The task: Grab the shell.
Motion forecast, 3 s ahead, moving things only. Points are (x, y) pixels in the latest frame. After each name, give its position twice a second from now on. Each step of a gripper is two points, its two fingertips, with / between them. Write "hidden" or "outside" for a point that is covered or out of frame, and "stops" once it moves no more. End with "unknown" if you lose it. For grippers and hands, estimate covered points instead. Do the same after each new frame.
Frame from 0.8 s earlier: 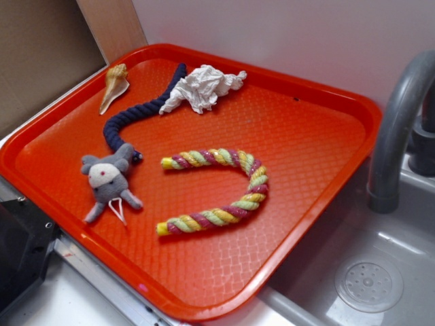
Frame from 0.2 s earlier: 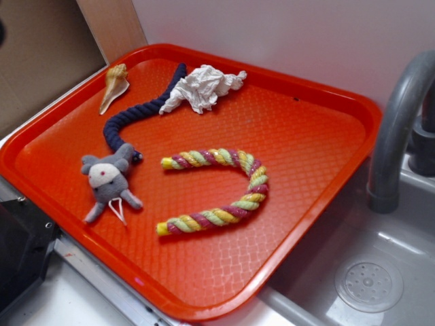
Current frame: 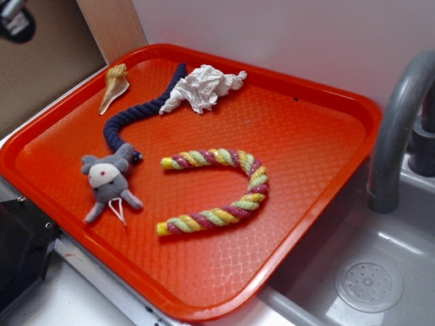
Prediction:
tan spiral seashell: (115, 86) (115, 86) (115, 86) (115, 86) (115, 86) (110, 94) (97, 75)
robot's right gripper: outside/(23, 8) (31, 24)/(76, 28) (68, 47)/(111, 49) (70, 71)/(112, 72) (94, 72)/(133, 73) (122, 74)/(147, 77) (102, 64)/(126, 68)

